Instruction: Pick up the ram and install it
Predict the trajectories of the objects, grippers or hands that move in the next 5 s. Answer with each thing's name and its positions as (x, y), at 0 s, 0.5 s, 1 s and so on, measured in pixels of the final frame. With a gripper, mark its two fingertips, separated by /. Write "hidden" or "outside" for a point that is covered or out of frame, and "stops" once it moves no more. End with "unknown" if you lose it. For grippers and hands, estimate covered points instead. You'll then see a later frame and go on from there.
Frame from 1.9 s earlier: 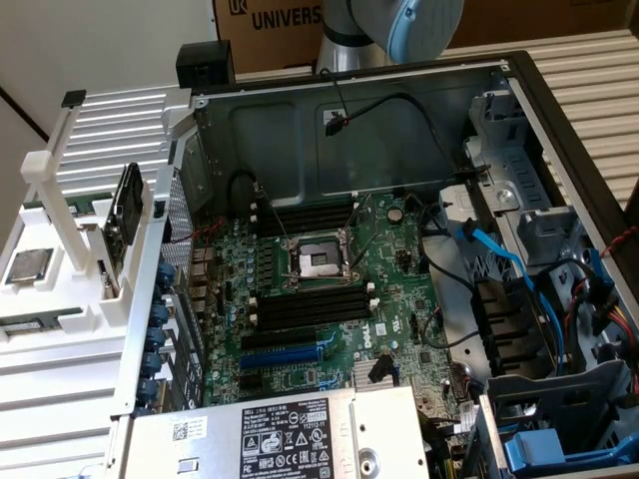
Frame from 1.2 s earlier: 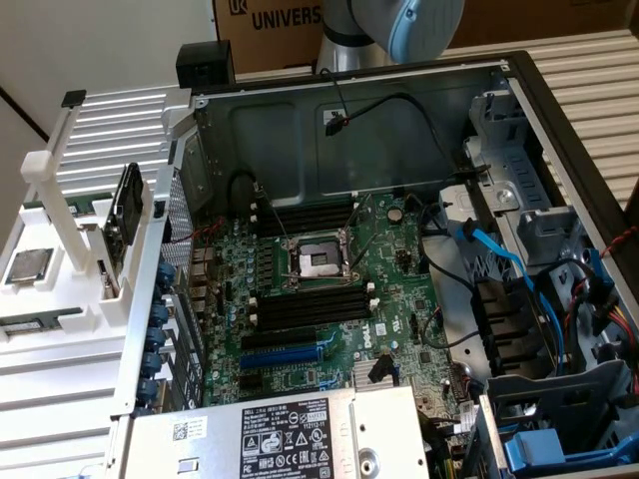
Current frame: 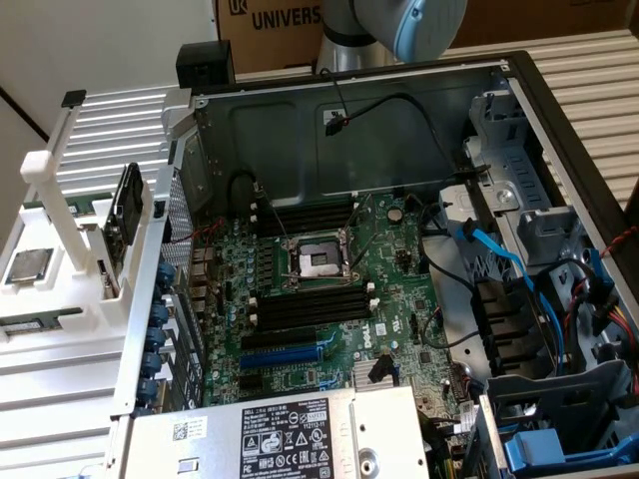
black robot gripper: outside outside outside (3, 279)/(7, 267) (8, 292)/(13, 279) (12, 299)/(17, 287) (16, 305)/(22, 293) (19, 306)/(24, 293) (21, 307)/(27, 294) (24, 309)/(30, 295) (26, 310)/(32, 295)

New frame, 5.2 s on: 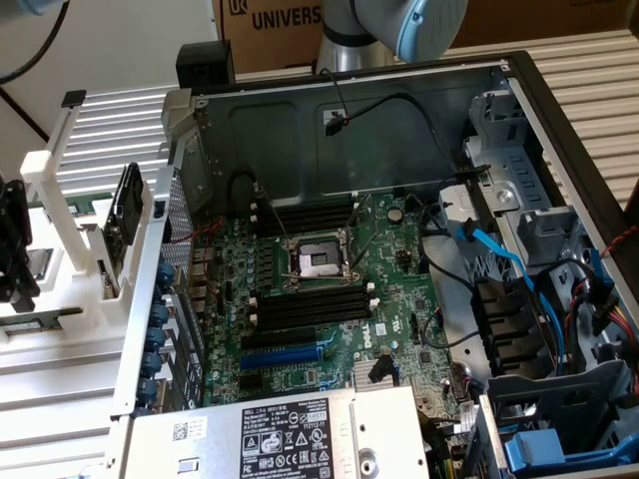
black robot gripper: (27, 310)/(33, 295) (28, 312)/(34, 296) (29, 315)/(35, 299) (32, 319)/(38, 302) (35, 321)/(41, 304) (37, 323)/(43, 306) (40, 324)/(46, 307) (42, 325)/(48, 308) (42, 325)/(48, 308) (42, 325)/(48, 308) (43, 323)/(46, 313)

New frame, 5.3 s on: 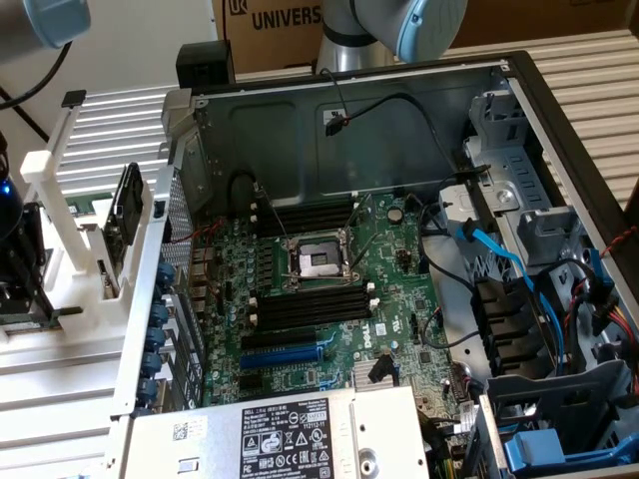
green RAM stick: (31, 321) (31, 321) (31, 321) (31, 321) (31, 321) (29, 317) (26, 311) (23, 304) (18, 295) (9, 281) (1, 266)
black robot gripper: (43, 321)/(45, 316) (43, 321)/(45, 316) (43, 321)/(45, 316) (43, 321)/(45, 316) (43, 321)/(45, 316) (40, 317)/(42, 312) (35, 310)/(37, 305) (31, 303)/(33, 298) (24, 293)/(26, 288) (15, 279)/(17, 274) (6, 265)/(8, 260)

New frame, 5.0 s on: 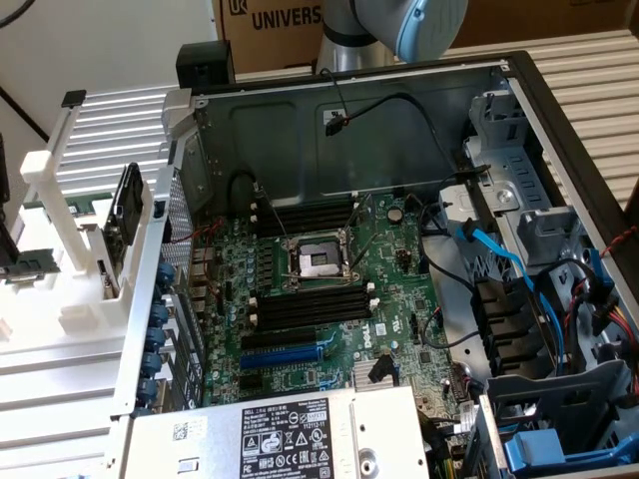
green RAM stick: (1, 266) (0, 249) (0, 230) (0, 207) (0, 186) (0, 166) (0, 163) (0, 160) (17, 151) (38, 139) (61, 130)
black robot gripper: (6, 265)/(8, 260) outside outside outside outside outside outside (1, 154)/(4, 149) (21, 145)/(24, 140) (47, 134)/(50, 128) (71, 125)/(74, 119)

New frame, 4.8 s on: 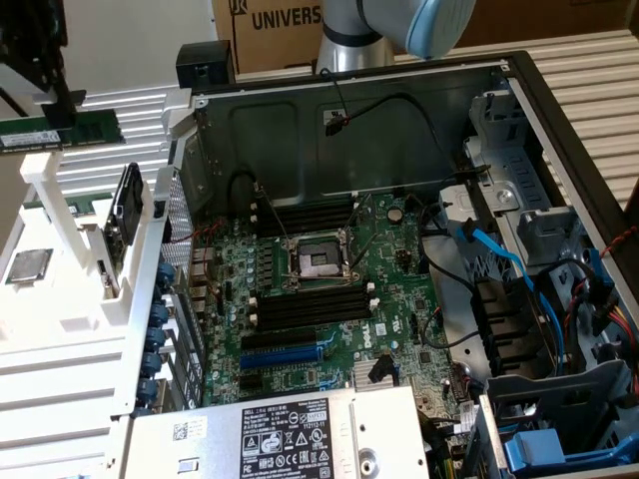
green RAM stick: (51, 133) (78, 125) (107, 116) (153, 107) (197, 101) (238, 96) (244, 96) (253, 96) (269, 98) (280, 97) (288, 97)
black robot gripper: (62, 128)/(65, 122) (89, 120)/(91, 114) (121, 111)/(123, 105) (169, 102)/(171, 96) (213, 96)/(215, 90) (256, 92)/(257, 86) (262, 92)/(263, 86) (272, 92)/(273, 86) (287, 94)/(288, 88) (299, 93)/(299, 87) (307, 93)/(307, 87)

